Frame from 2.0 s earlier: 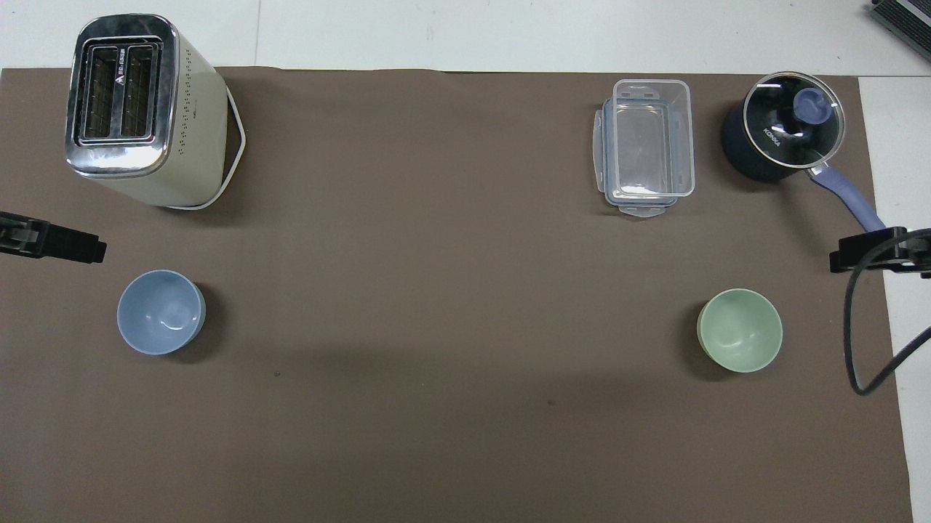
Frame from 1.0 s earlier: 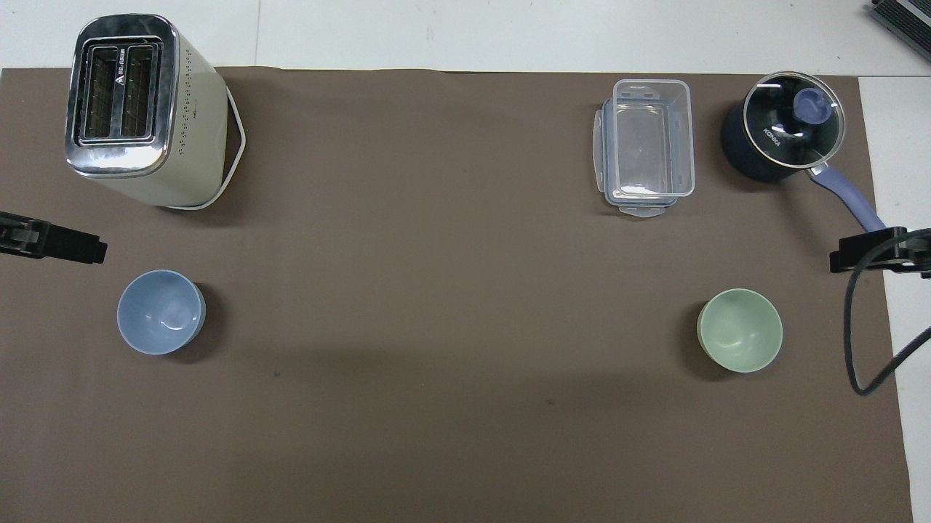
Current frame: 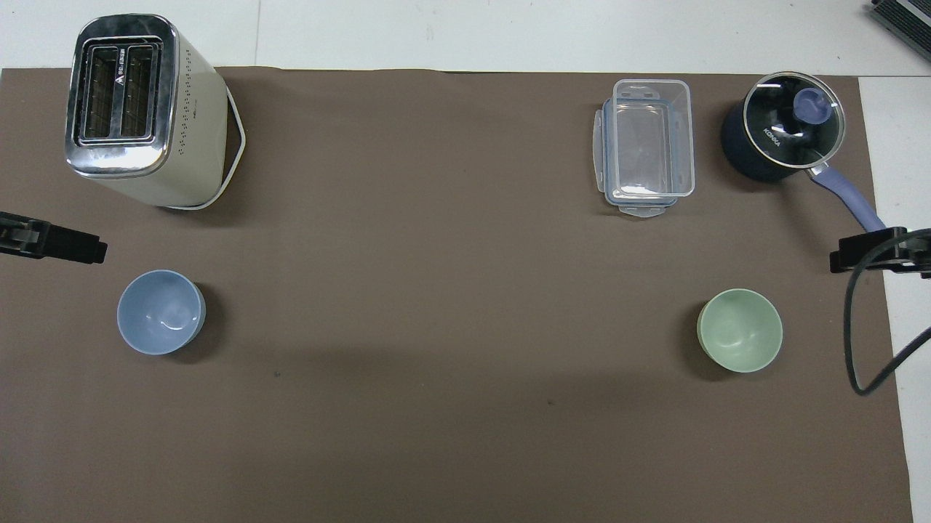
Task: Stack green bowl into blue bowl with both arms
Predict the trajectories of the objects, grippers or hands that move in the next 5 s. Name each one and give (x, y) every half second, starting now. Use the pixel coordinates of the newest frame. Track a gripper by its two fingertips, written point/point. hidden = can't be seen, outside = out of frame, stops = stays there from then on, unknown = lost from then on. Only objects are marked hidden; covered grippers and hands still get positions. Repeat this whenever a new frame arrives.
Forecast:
blue bowl: (161, 312) (161, 312) (161, 312) (161, 312) (161, 312) (161, 312) (161, 312) (157, 309) (153, 312) (205, 325) (335, 318)
robot's left gripper: (96, 251)/(15, 237) (96, 251)/(15, 237) (92, 256)/(12, 245) (109, 269)/(41, 261) (106, 285)/(51, 279) (119, 297)/(74, 293) (137, 309)/(106, 308) (127, 306)/(126, 306) (124, 305)/(122, 305) (177, 315)/(176, 315) (302, 307)/(300, 307)

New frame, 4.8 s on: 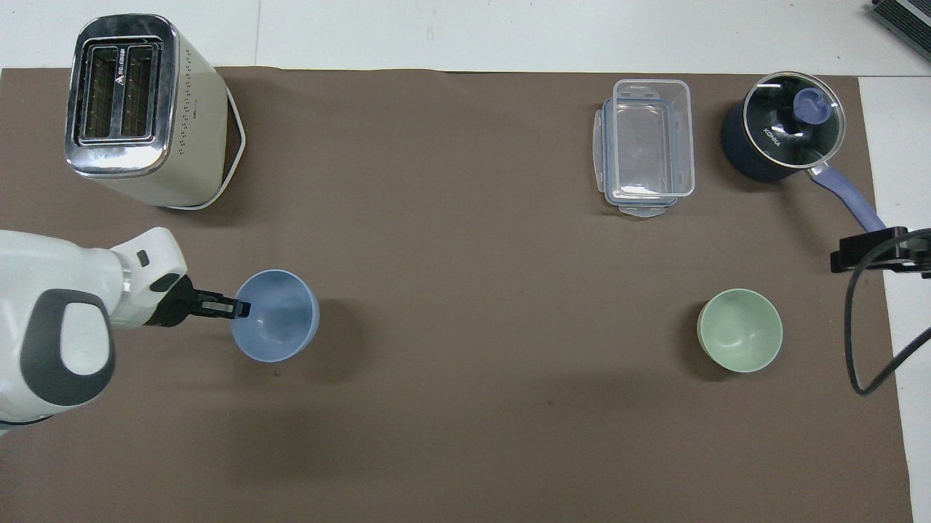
blue bowl: (275, 315) (416, 321) (458, 336) (455, 347) stops
robot's left gripper: (241, 308)/(239, 307) (385, 319)/(383, 319) (430, 336)/(428, 337) (416, 344)/(413, 344) (418, 336)/(377, 332) (316, 302)/(258, 293) (206, 260)/(140, 247) (131, 241)/(59, 229) (119, 226)/(46, 214) (112, 238)/(37, 227) (102, 237)/(24, 226)
robot's right gripper: (924, 266)/(839, 261) (924, 266)/(839, 262) (925, 267)/(840, 262) (926, 267)/(840, 262) (926, 267)/(840, 262) (927, 267)/(841, 261) (924, 259)/(840, 258) (910, 260)/(831, 257) (870, 268)/(805, 271) (818, 295)/(766, 304) (805, 311)/(758, 320)

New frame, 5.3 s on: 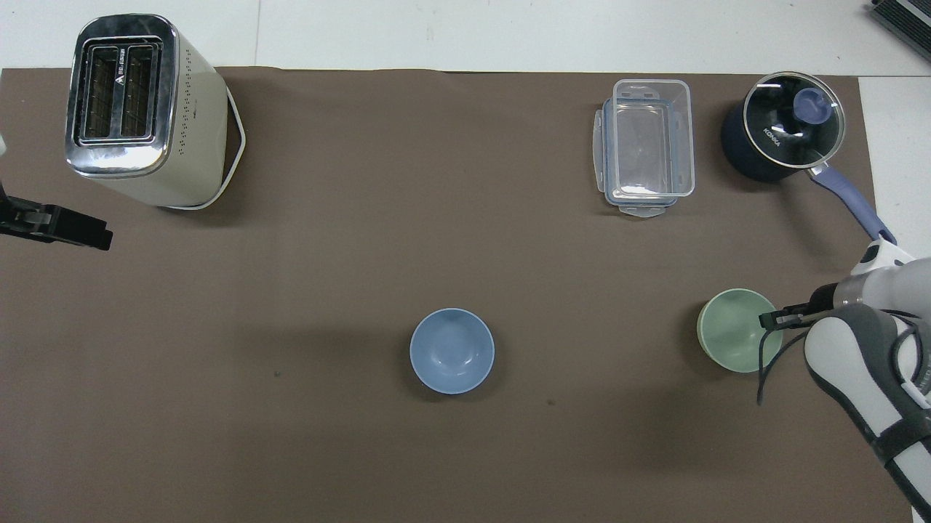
green bowl: (739, 330) (744, 319) (761, 303) (721, 282) (620, 279) (507, 293) (464, 320) (454, 345) (452, 351) stops
robot's right gripper: (788, 315)/(762, 320) (779, 311)/(777, 312) (806, 293)/(803, 294) (769, 273)/(767, 273) (679, 276)/(677, 276) (561, 297)/(558, 296) (501, 326)/(499, 326) (503, 350)/(501, 350) (494, 349)/(492, 349) stops

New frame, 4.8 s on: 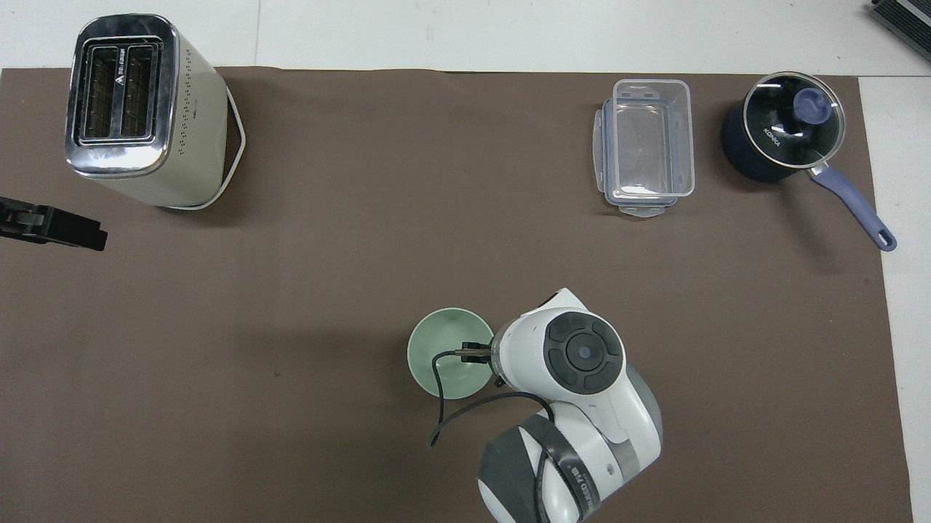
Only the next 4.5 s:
robot's right gripper: (496, 356)/(494, 356) (497, 355)/(494, 355) (502, 357)/(489, 356) (534, 324)/(483, 318) (606, 270)/(546, 261) (697, 242)/(630, 234) (764, 237)/(693, 223) (878, 250)/(796, 234) (902, 256)/(821, 237) (912, 258)/(832, 237)

